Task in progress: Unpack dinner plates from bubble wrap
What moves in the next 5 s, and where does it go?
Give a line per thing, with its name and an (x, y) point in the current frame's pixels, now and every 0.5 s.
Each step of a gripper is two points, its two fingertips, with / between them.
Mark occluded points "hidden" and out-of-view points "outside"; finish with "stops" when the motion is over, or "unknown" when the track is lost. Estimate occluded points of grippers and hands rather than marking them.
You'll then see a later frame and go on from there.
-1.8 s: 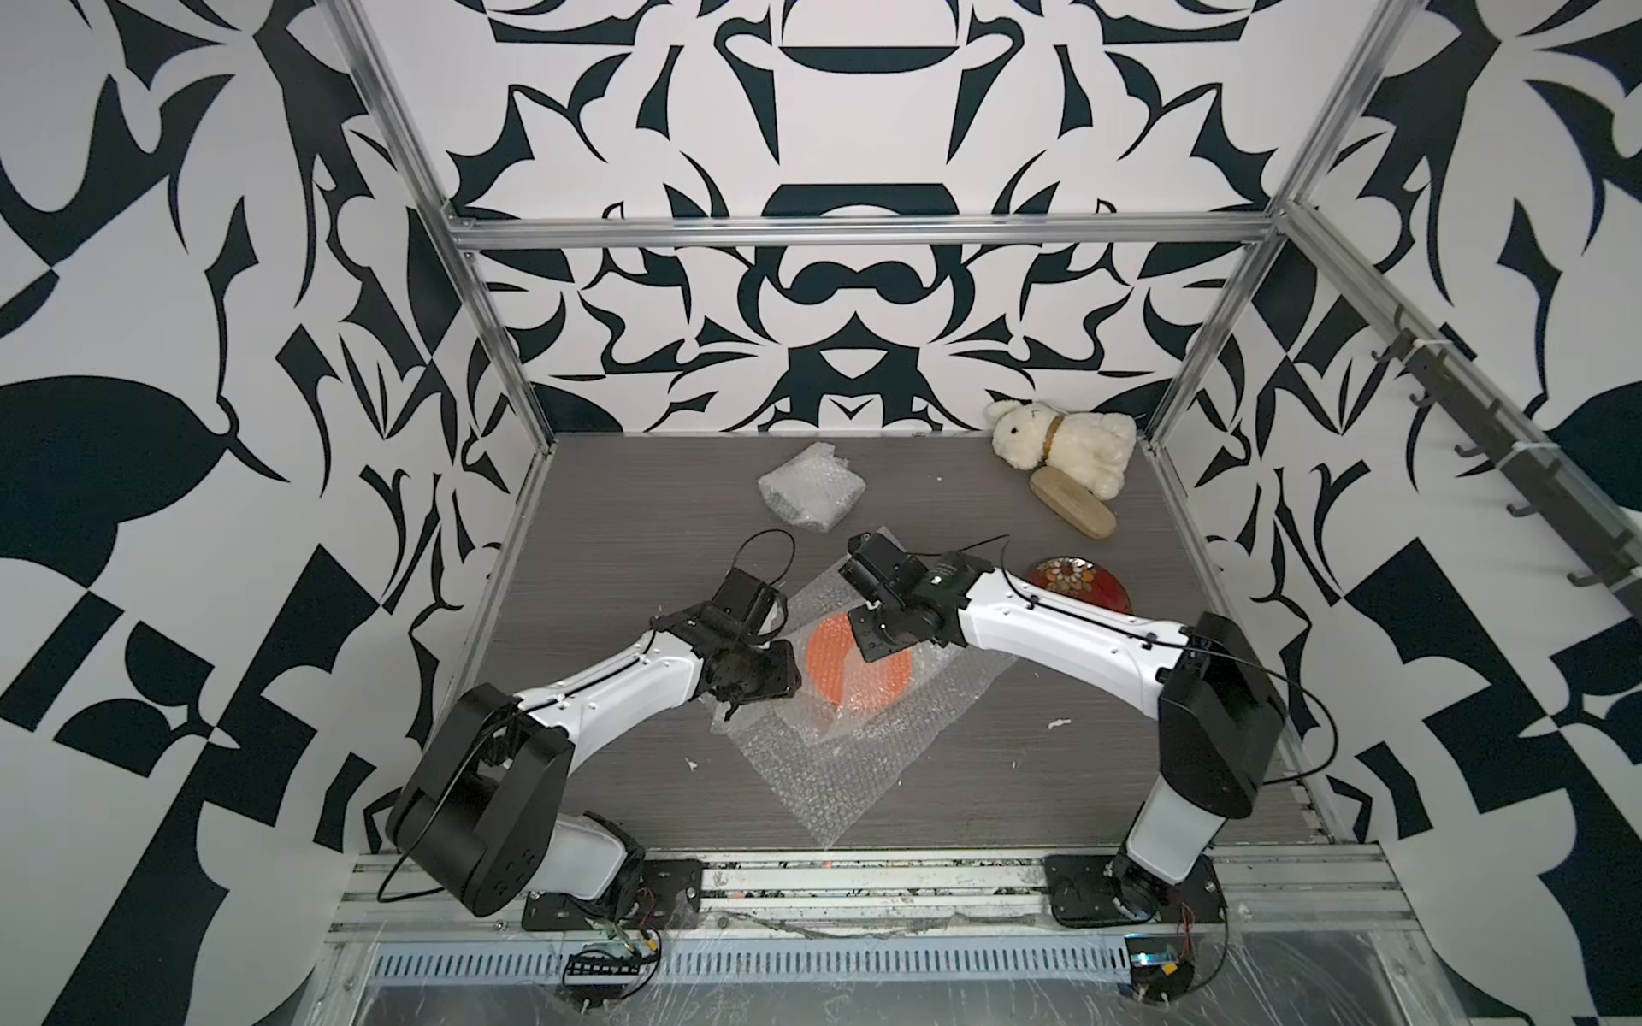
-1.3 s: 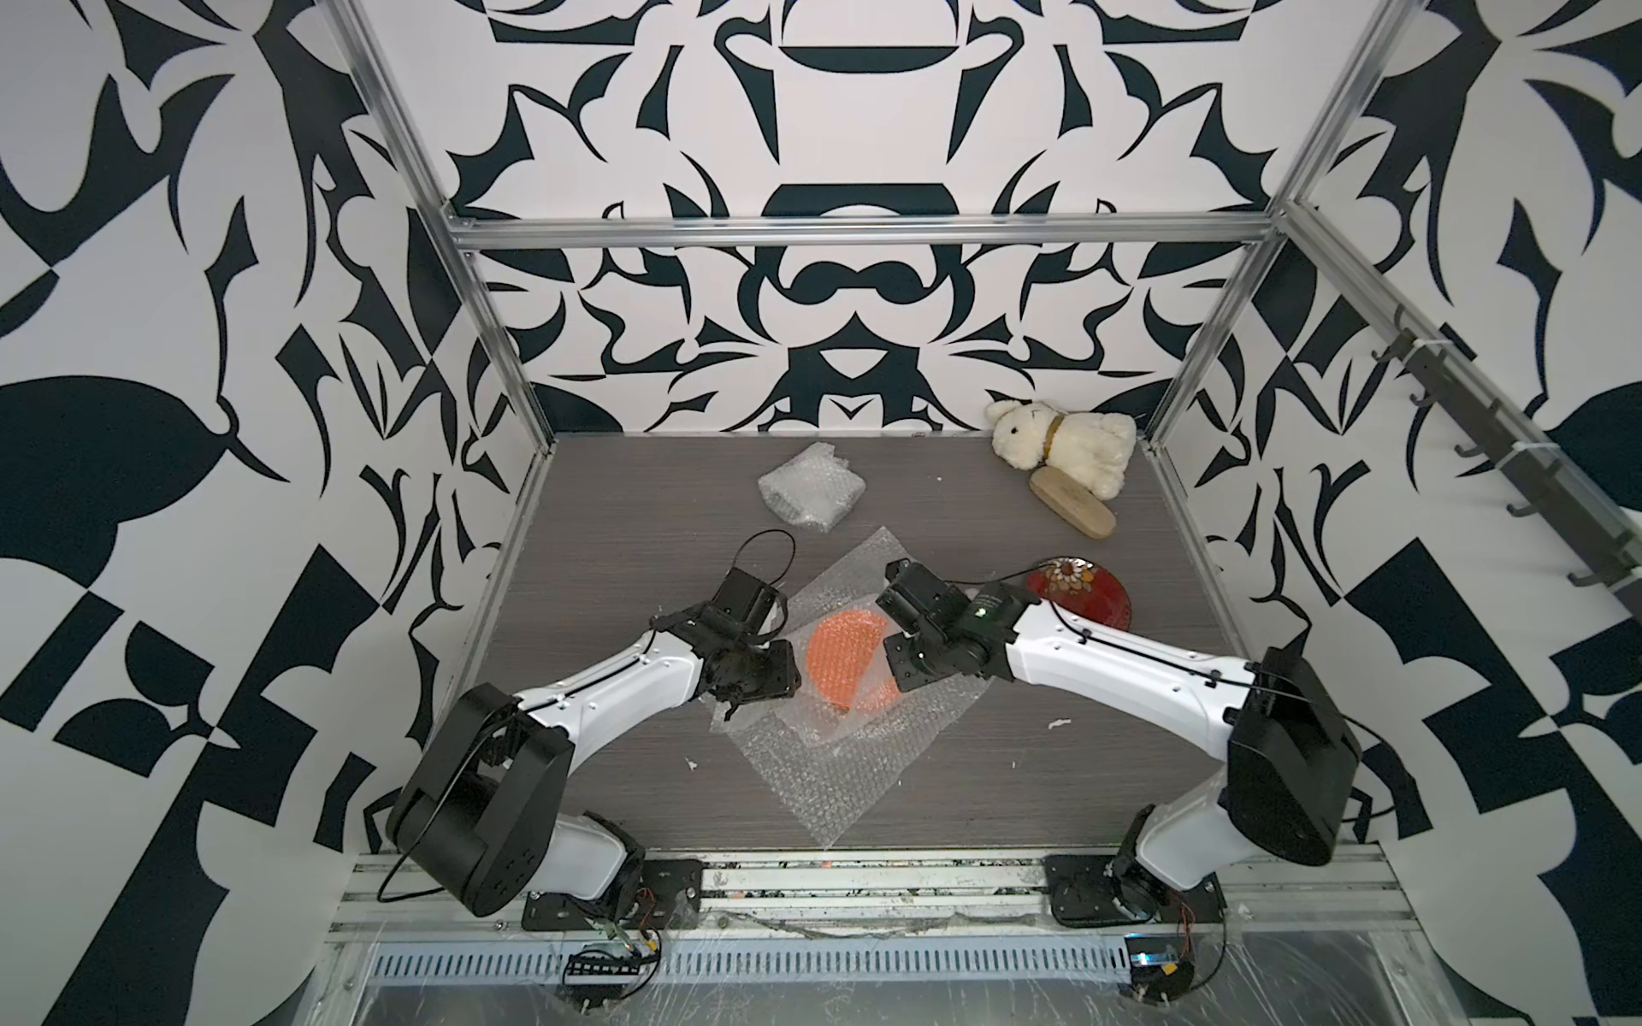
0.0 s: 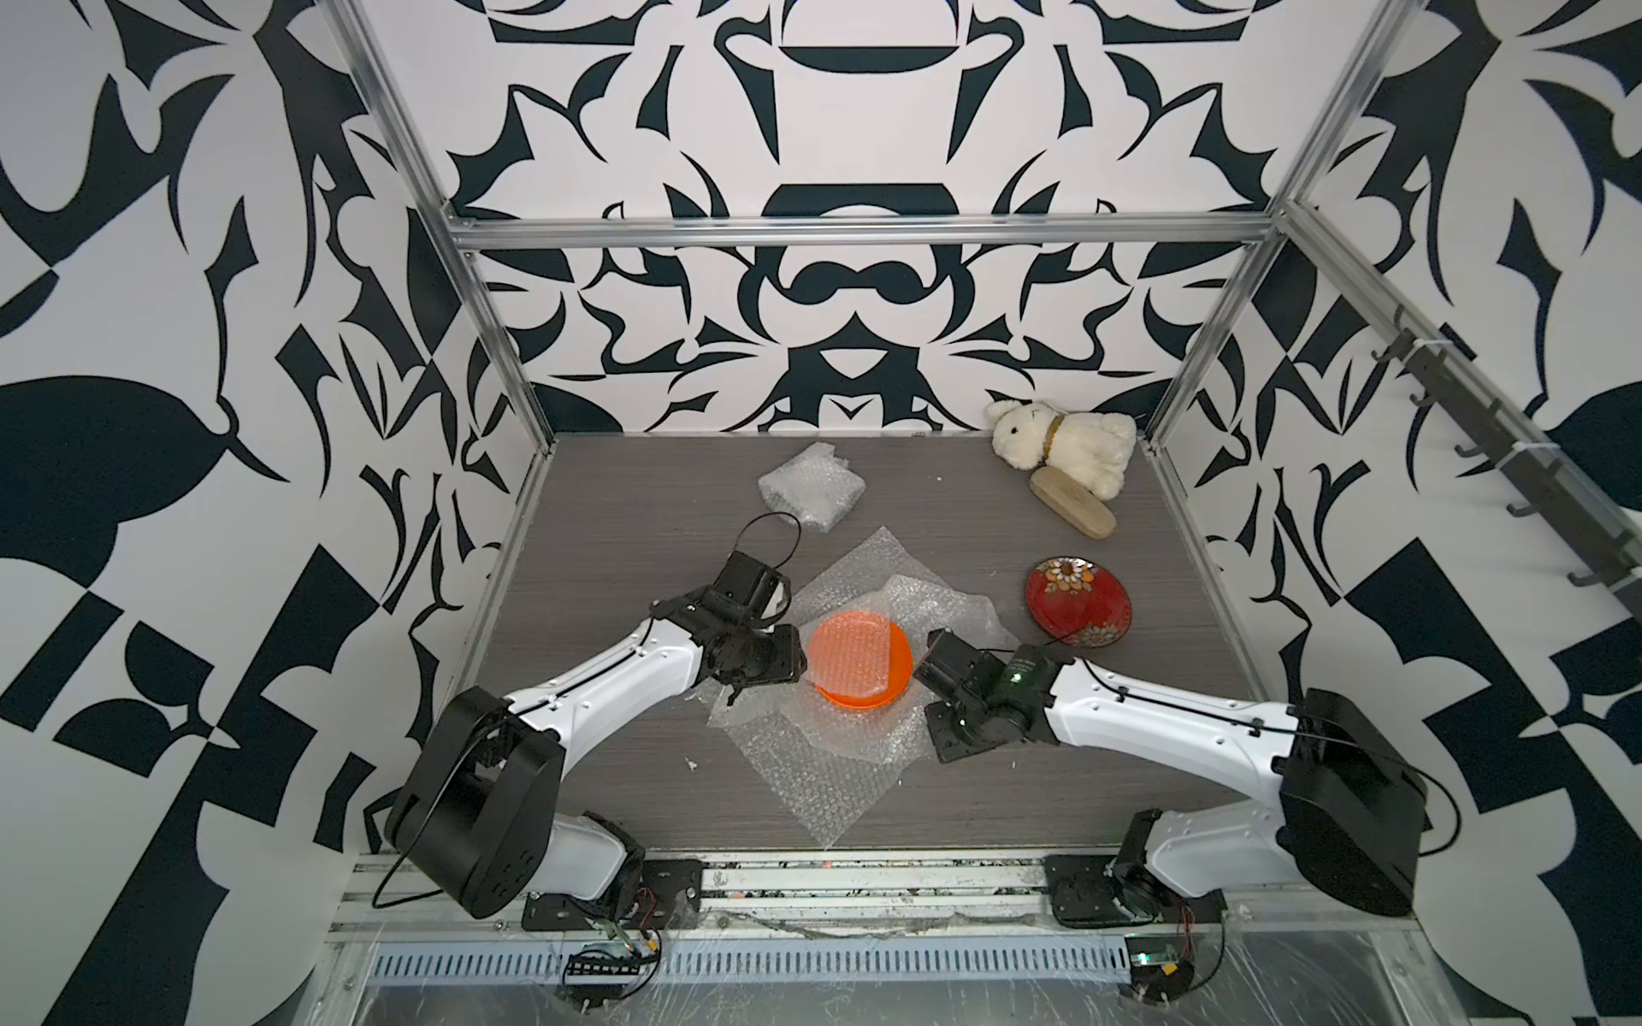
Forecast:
robot's left gripper: (778, 669)/(806, 666) (815, 636)/(845, 641) (856, 666)/(884, 684) (863, 686)/(883, 701) (867, 689)/(884, 702) (872, 691)/(881, 698) (875, 680)/(875, 681) (836, 629)/(837, 629) (797, 605)/(799, 606) (764, 591)/(766, 592) (770, 590)/(772, 590)

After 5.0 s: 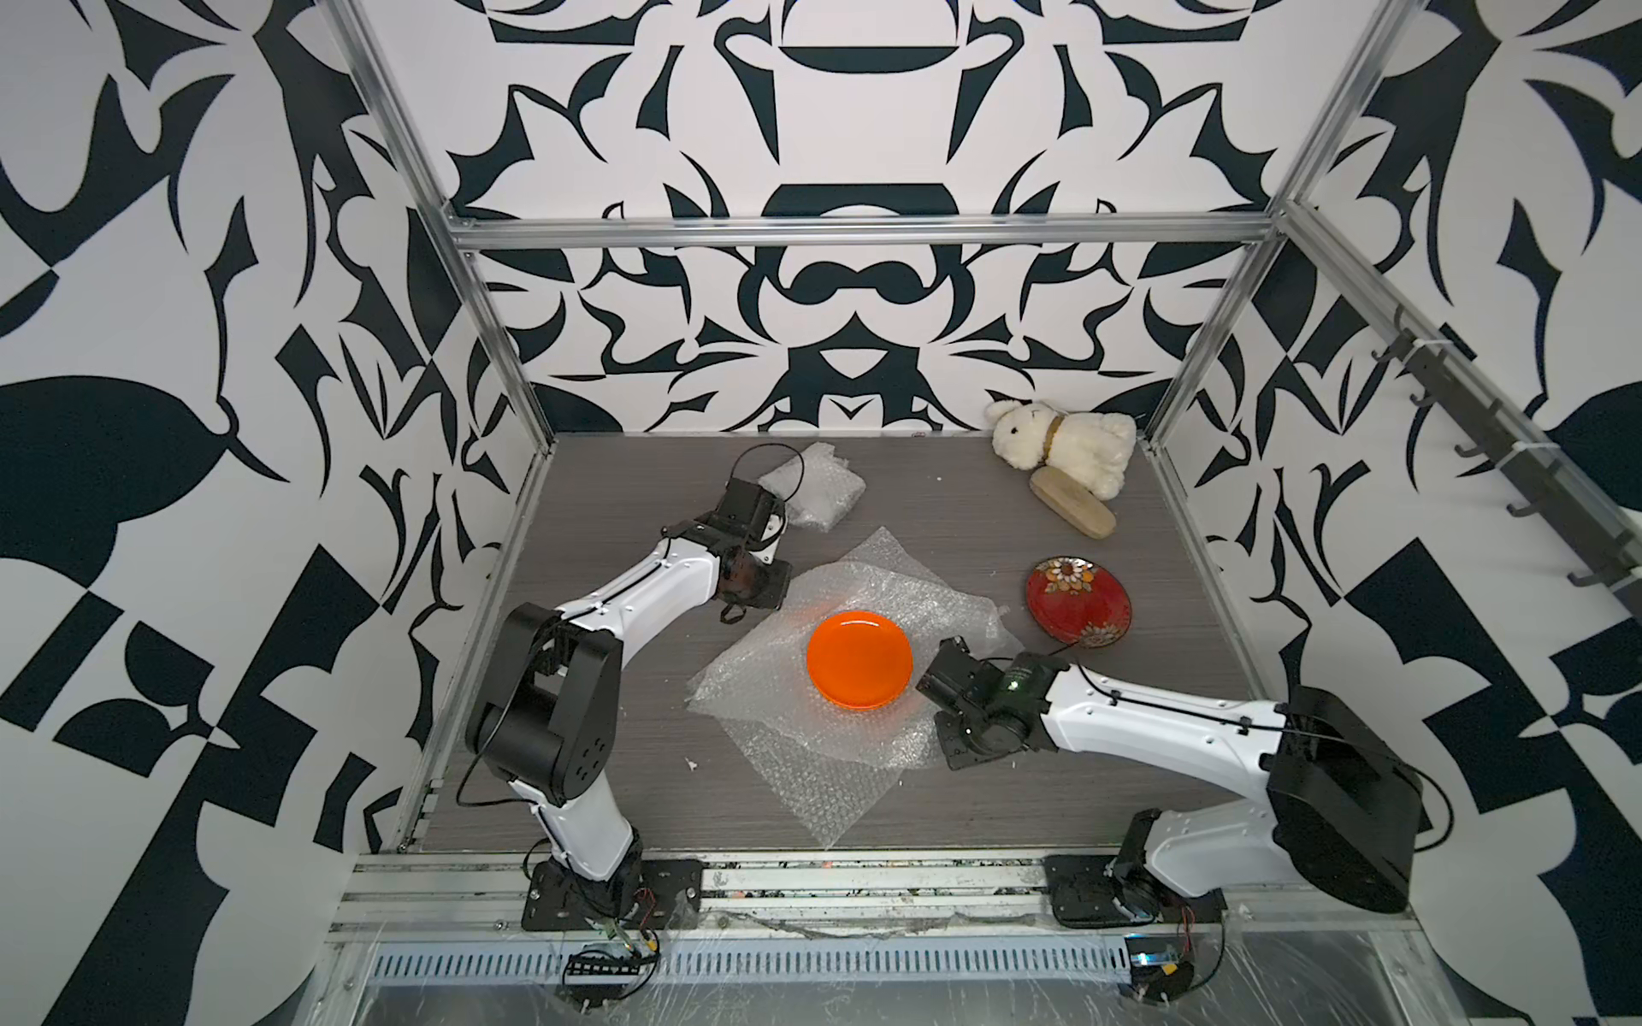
robot's left gripper: (770, 590)/(772, 590) (774, 594)/(775, 594) (771, 594)/(773, 595) (768, 585)/(770, 585) (747, 574)/(749, 575) (717, 529)/(759, 540) (783, 598)/(795, 598) (769, 619)/(780, 619) (762, 612)/(779, 612) (776, 633)/(794, 630) (783, 666)/(799, 663)
robot's right gripper: (959, 745)/(961, 744) (964, 706)/(980, 703) (897, 663)/(913, 658) (928, 729)/(942, 724) (931, 737)/(945, 733) (932, 738)/(945, 735) (932, 739)/(945, 735) (931, 739)/(944, 735) (930, 738)/(943, 734) (925, 715)/(938, 713) (927, 680)/(941, 679)

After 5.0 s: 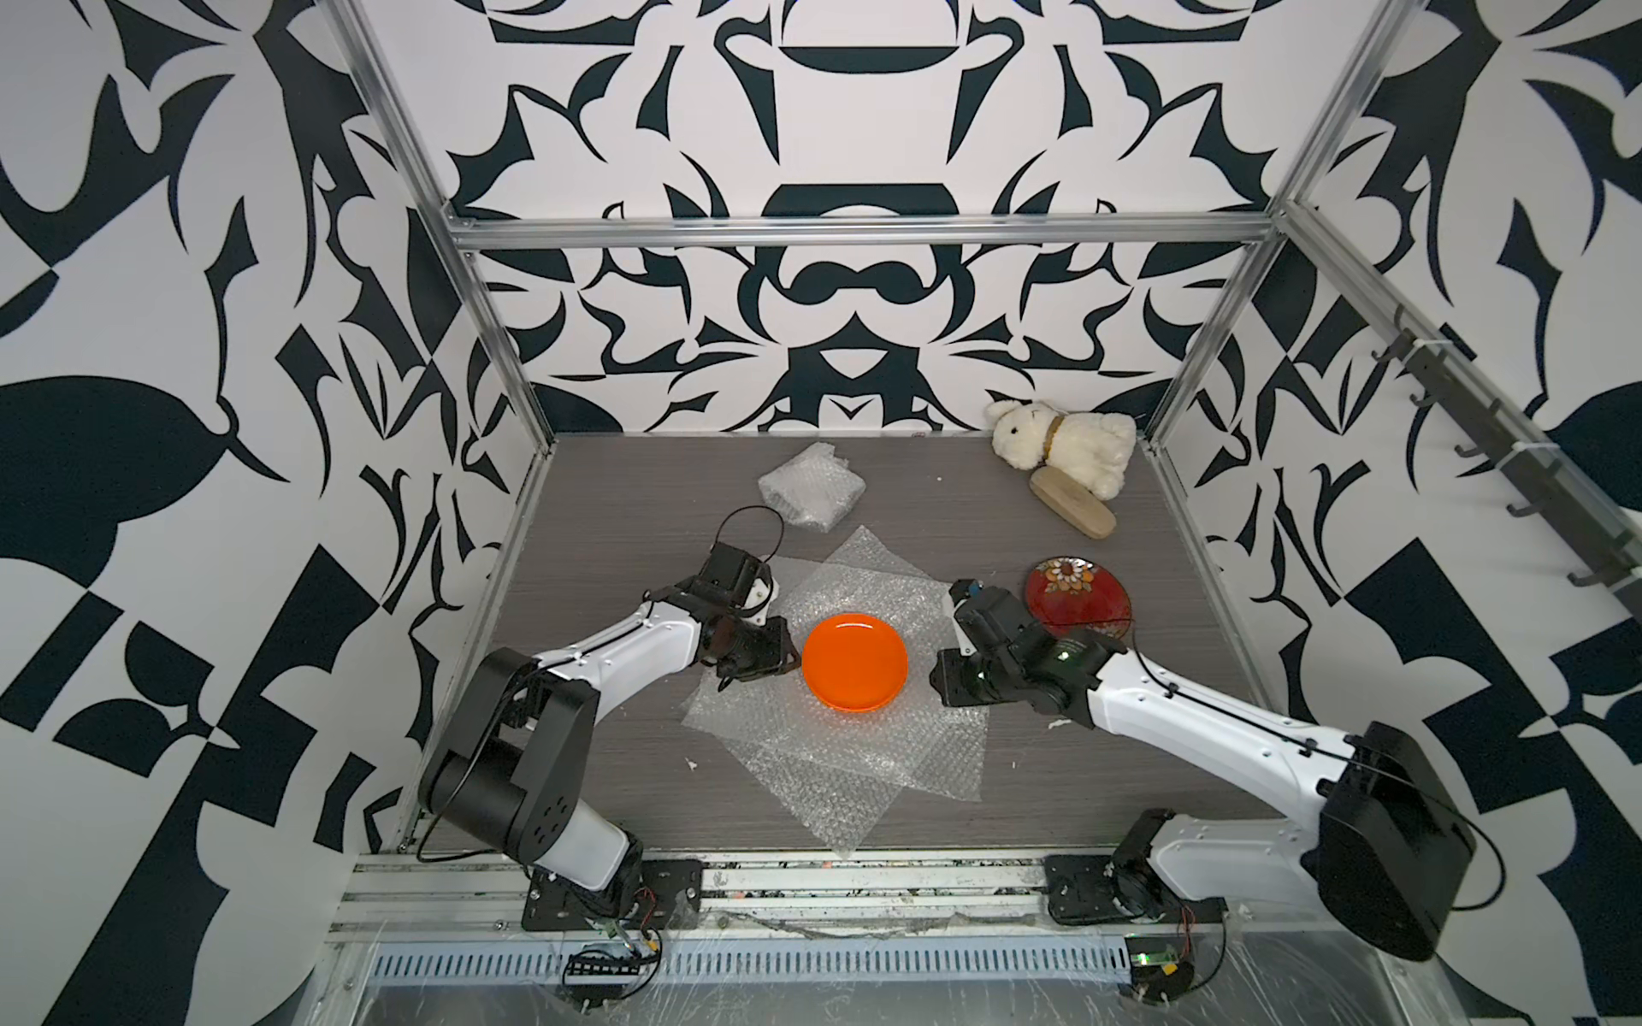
orange plate: (854, 662) (854, 662) (854, 662) (853, 662) (851, 662) (855, 654) (870, 636) (937, 606) (988, 585) (990, 534) (993, 518)
robot's right gripper: (927, 680)/(941, 679) (901, 666)/(916, 668) (895, 666)/(908, 668) (890, 657)/(900, 660) (888, 658)/(890, 659) (891, 654)/(892, 655) (913, 635)/(915, 636) (983, 620)/(985, 621) (1023, 602)/(1024, 604) (1024, 551)/(1025, 552) (1027, 531)/(1028, 533)

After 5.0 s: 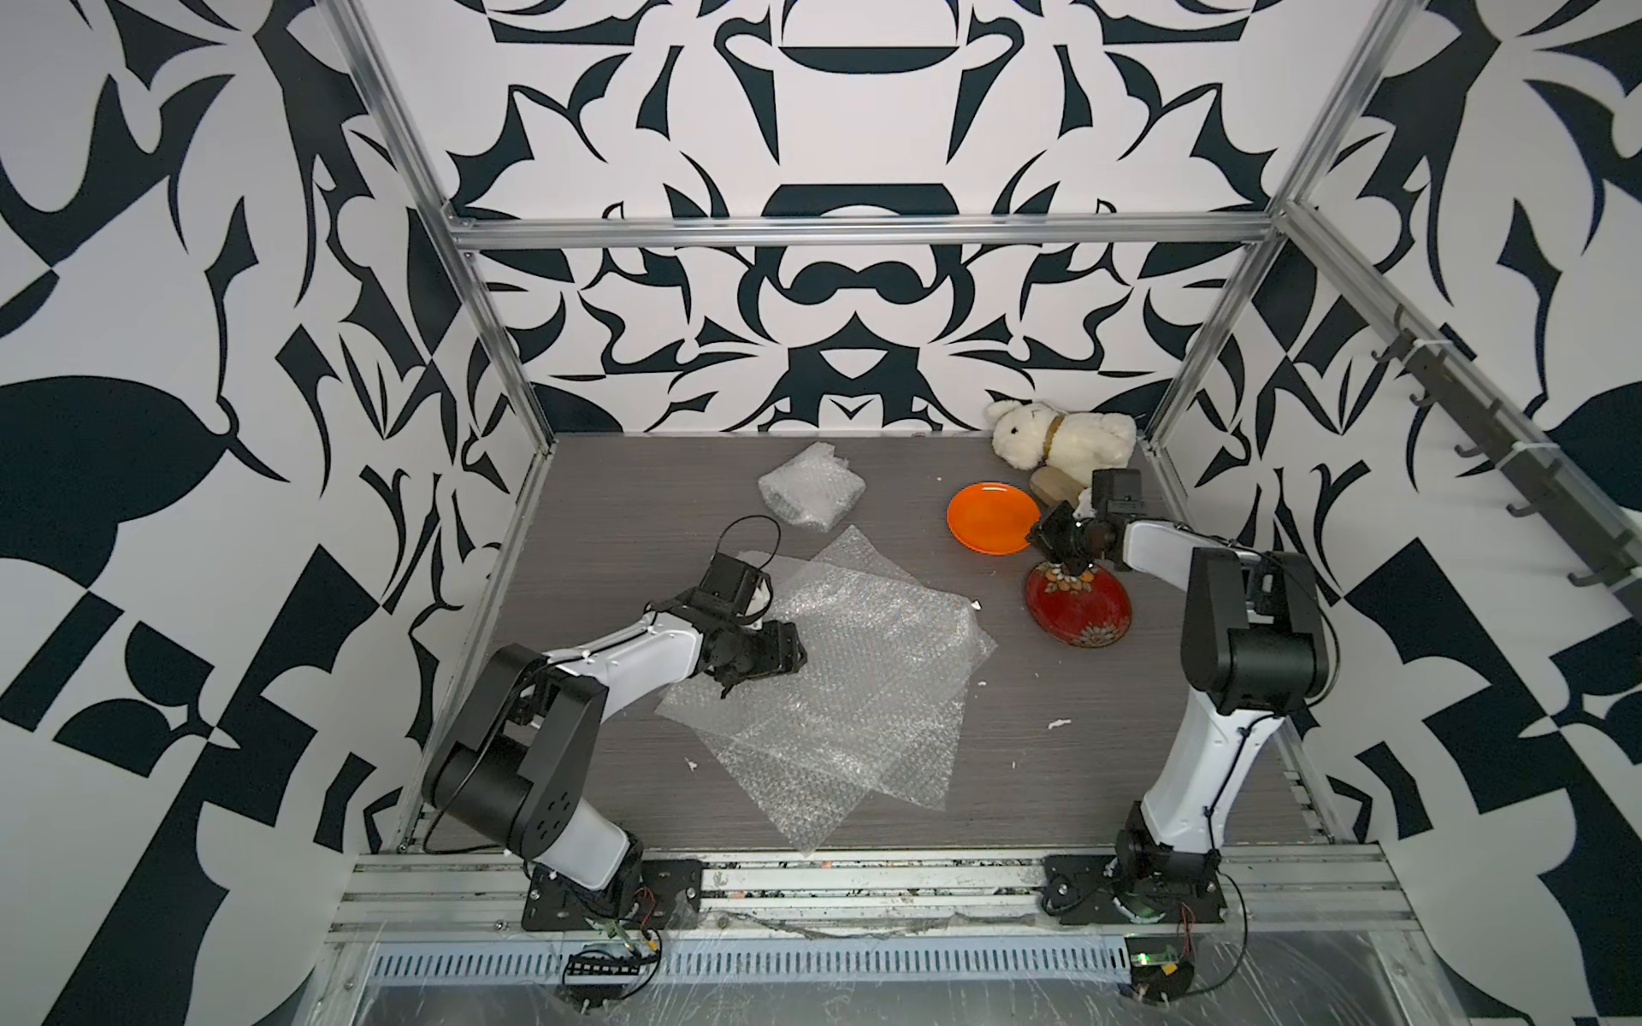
robot's left gripper: (762, 667)/(805, 658) (763, 668)/(806, 659) (754, 652)/(811, 641) (725, 600)/(780, 576) (735, 548)/(784, 530) (738, 540)/(767, 518) (757, 513)/(778, 495) (768, 512)/(783, 496) (778, 508)/(783, 500) (783, 507)/(785, 505) (782, 468)/(784, 466)
robot's right gripper: (1027, 531)/(1028, 533) (1027, 534)/(1031, 539) (1035, 520)/(1045, 532) (1043, 532)/(1056, 544) (968, 593)/(983, 599) (925, 638)/(939, 641) (918, 660)/(933, 662) stops

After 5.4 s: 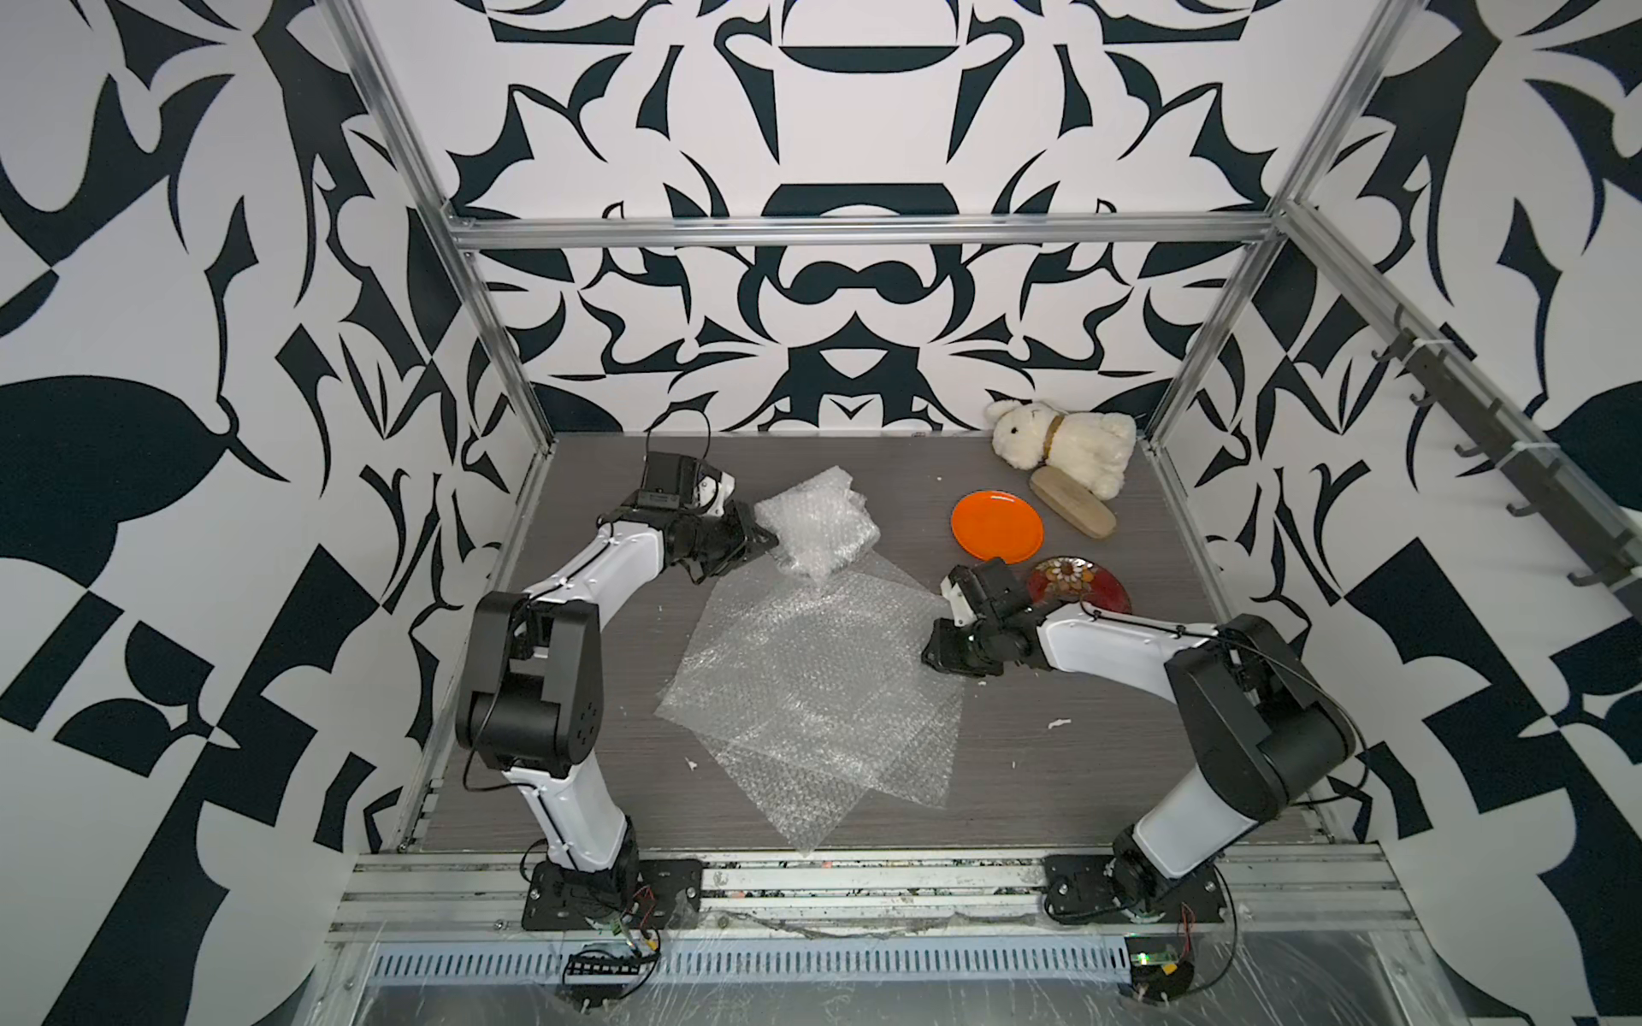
bubble-wrapped plate bundle: (818, 523) (842, 621) (836, 636) (836, 642) stops
robot's left gripper: (776, 545)/(778, 542) (794, 629)/(798, 627) (790, 640)/(793, 639) (790, 644)/(793, 643) (780, 665)/(800, 653) (750, 631)/(783, 614) (765, 631)/(789, 617) (776, 629)/(792, 619) stops
robot's right gripper: (920, 656)/(934, 659) (920, 656)/(935, 659) (920, 656)/(935, 658) (922, 656)/(937, 658) (923, 651)/(938, 653) (927, 628)/(943, 630) (897, 611)/(913, 611) (867, 619)/(883, 617) (816, 621)/(833, 617) (795, 626)/(815, 620) (798, 629)/(817, 623)

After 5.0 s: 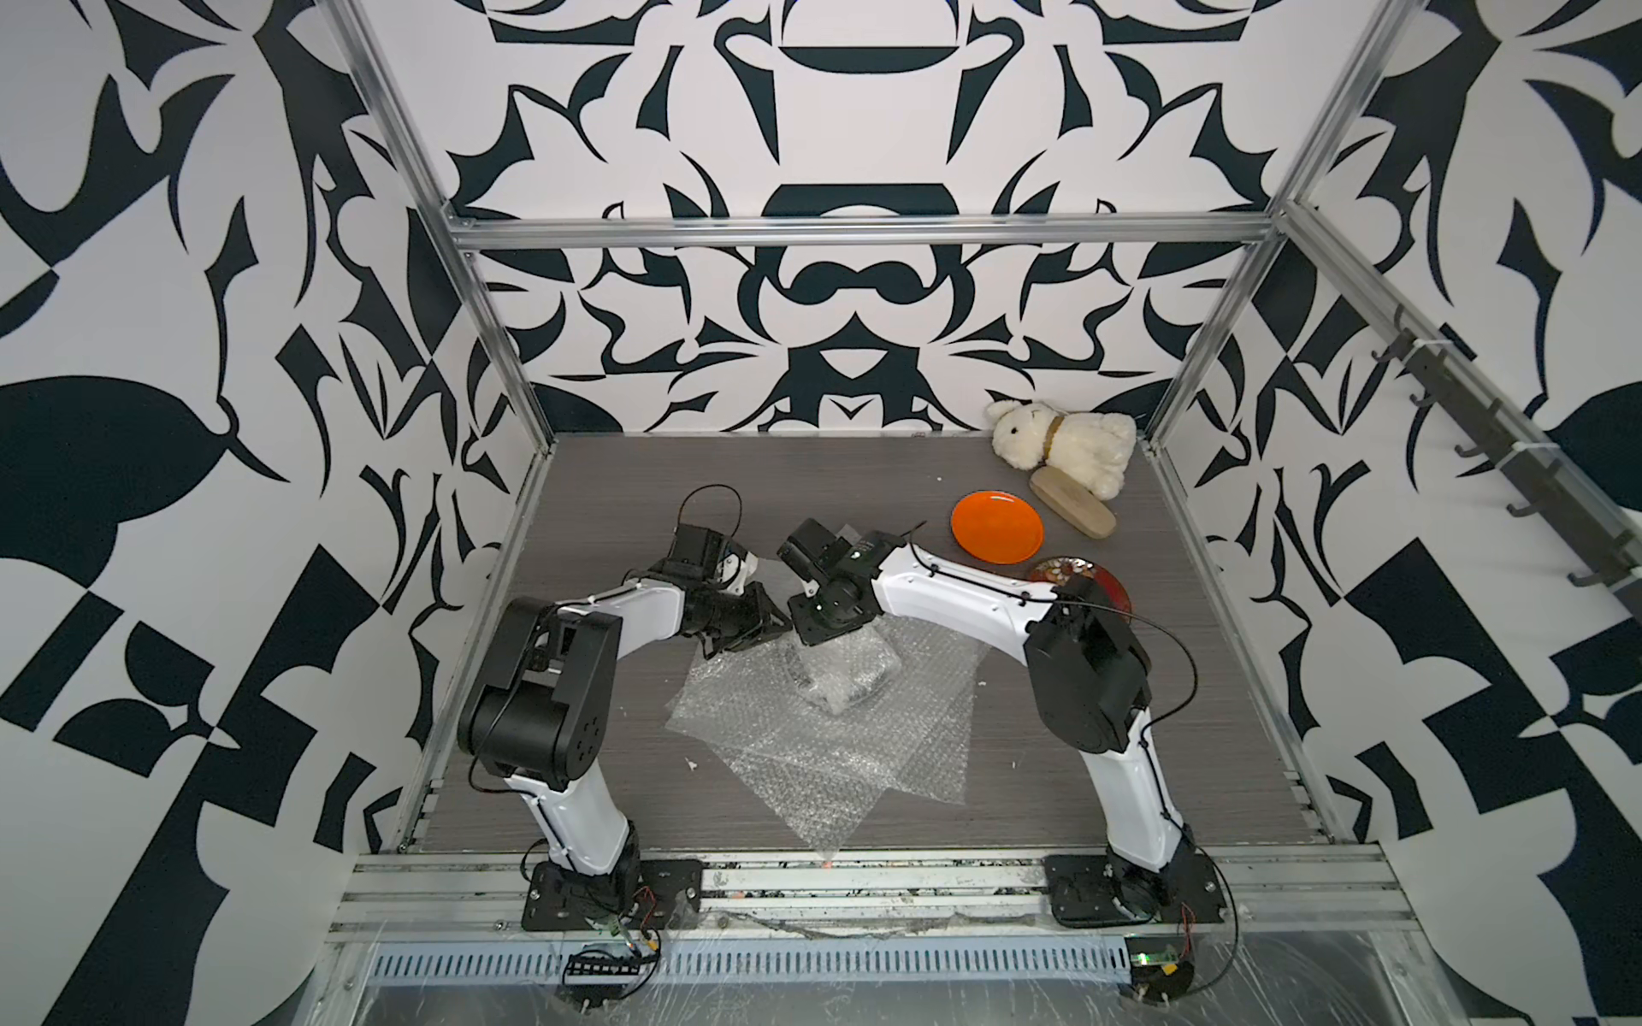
robot's left gripper: (784, 632)/(793, 626) (782, 645)/(794, 638) (781, 650)/(792, 644) (776, 653)/(788, 646) (778, 650)/(791, 644) (779, 650)/(791, 643) (775, 651)/(787, 645) (773, 652)/(786, 645) (772, 647)/(788, 639) (789, 602)/(808, 595) (829, 633)/(845, 627)
robot's right gripper: (798, 629)/(817, 623) (803, 628)/(811, 626) (806, 626)/(807, 626) (812, 623)/(813, 622) (793, 624)/(812, 619) (808, 628)/(810, 627) (814, 622)/(815, 622) (828, 616)/(829, 616) (856, 624)/(857, 624) (881, 650)/(882, 650) (896, 674)/(896, 673)

